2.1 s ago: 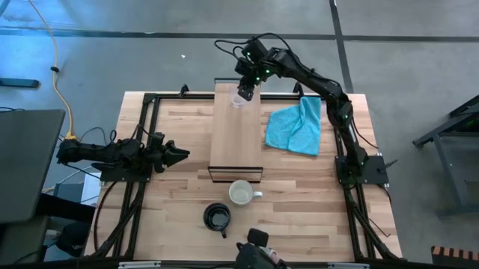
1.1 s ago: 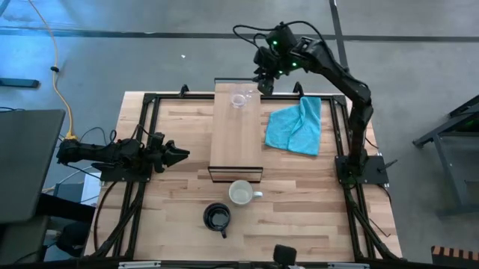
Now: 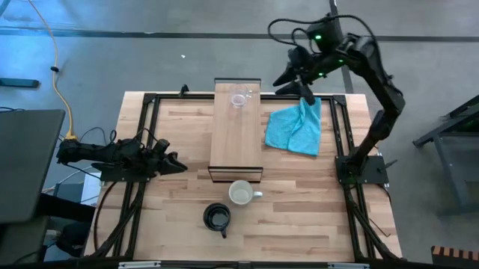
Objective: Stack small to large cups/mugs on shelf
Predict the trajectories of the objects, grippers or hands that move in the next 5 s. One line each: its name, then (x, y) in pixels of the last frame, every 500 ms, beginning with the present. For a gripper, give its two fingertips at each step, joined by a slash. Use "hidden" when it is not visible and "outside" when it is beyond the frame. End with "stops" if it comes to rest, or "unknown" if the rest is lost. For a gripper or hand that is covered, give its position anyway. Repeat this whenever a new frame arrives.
robot's left gripper: (187, 168)/(184, 170) (188, 166)/(185, 167) (188, 166)/(185, 167) (188, 164)/(186, 166) (187, 157)/(184, 160) (187, 150)/(184, 153) (188, 169)/(185, 172) (192, 182)/(189, 187) (205, 198)/(204, 204) (206, 201)/(207, 208) (207, 203)/(208, 209)
robot's right gripper: (276, 93)/(274, 86) (302, 95)/(298, 87) (320, 100)/(317, 91) (306, 115)/(303, 107) (311, 122)/(308, 115) (304, 126)/(302, 119) (300, 127)/(299, 121) (299, 129)/(298, 122) (297, 131)/(297, 125) stops

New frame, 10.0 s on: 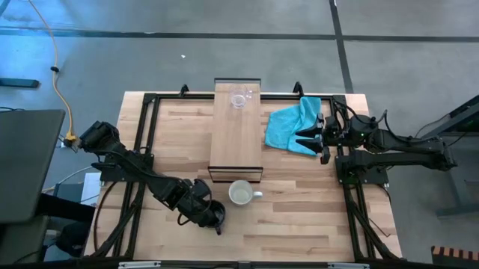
black mug: (213, 215) (213, 215) (213, 215) (214, 213) (214, 209) (210, 204) (207, 203) (205, 195) (211, 168) (226, 138) (236, 124)
robot's left gripper: (206, 204)/(209, 207) (207, 204)/(210, 207) (210, 204)/(210, 205) (210, 204)/(210, 204) (206, 200)/(206, 200) (205, 199)/(205, 199) (198, 193)/(198, 193) (197, 192)/(198, 192) (200, 161)/(201, 161) (216, 130)/(216, 130) (225, 120)/(225, 120)
robot's right gripper: (295, 140)/(295, 134) (295, 140)/(295, 134) (295, 140)/(295, 134) (295, 141)/(295, 134) (295, 141)/(295, 135) (295, 143)/(294, 137) (295, 143)/(294, 137) (295, 144)/(294, 138) (295, 145)/(295, 140) (296, 149)/(296, 144) (297, 151)/(297, 146)

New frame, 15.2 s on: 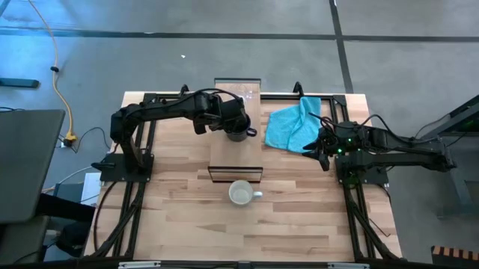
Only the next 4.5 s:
robot's left gripper: (225, 122)/(228, 121) (225, 121)/(228, 120) (227, 124)/(227, 123) (228, 123)/(230, 122) (228, 121)/(230, 121) (228, 121)/(230, 120) (226, 122)/(231, 120) (225, 123)/(234, 119) (225, 122)/(238, 117) (220, 113)/(233, 107)

